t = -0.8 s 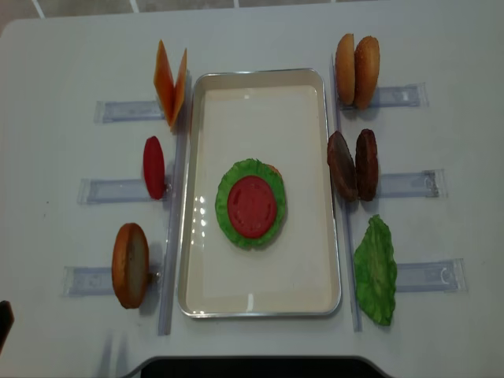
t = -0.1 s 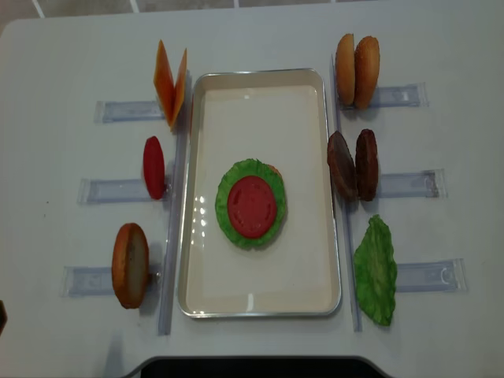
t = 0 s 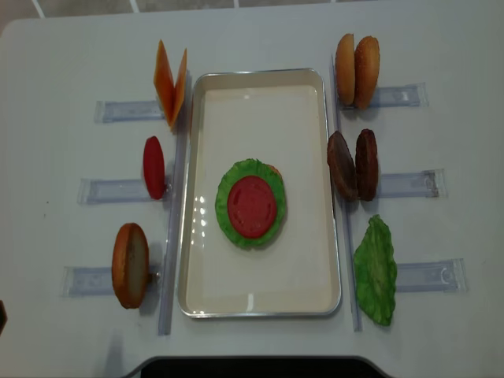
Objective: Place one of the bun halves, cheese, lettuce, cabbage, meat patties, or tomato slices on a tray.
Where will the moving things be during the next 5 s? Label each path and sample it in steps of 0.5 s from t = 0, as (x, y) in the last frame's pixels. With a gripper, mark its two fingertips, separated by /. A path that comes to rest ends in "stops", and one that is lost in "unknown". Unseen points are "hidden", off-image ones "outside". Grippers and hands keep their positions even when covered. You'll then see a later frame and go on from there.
brown meat patty: (342, 166) (342, 166) (342, 166) (342, 166) (342, 166) (342, 166) (342, 166) (343, 166) (343, 142) (249, 167) (237, 181)
black robot gripper: outside outside outside (439, 95)/(468, 94) (324, 131)/(350, 123) (319, 147)/(349, 137) (315, 155)/(348, 144) (325, 171)/(352, 162) (333, 140)/(351, 135) (244, 160)/(251, 155) (233, 175)/(239, 172)

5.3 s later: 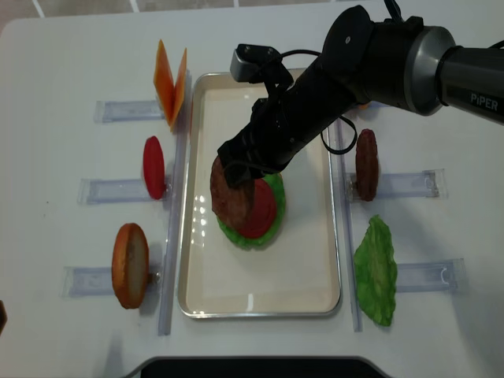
brown meat patty: (232, 190) (235, 189) (241, 196) (246, 196) (252, 197) stops
black robot gripper: (228, 185)/(234, 183) (230, 184)/(237, 182) (236, 191)/(242, 189) (243, 183)/(248, 179) (278, 152)/(292, 142) (347, 129)/(373, 115) (451, 165)/(461, 158) outside outside outside outside

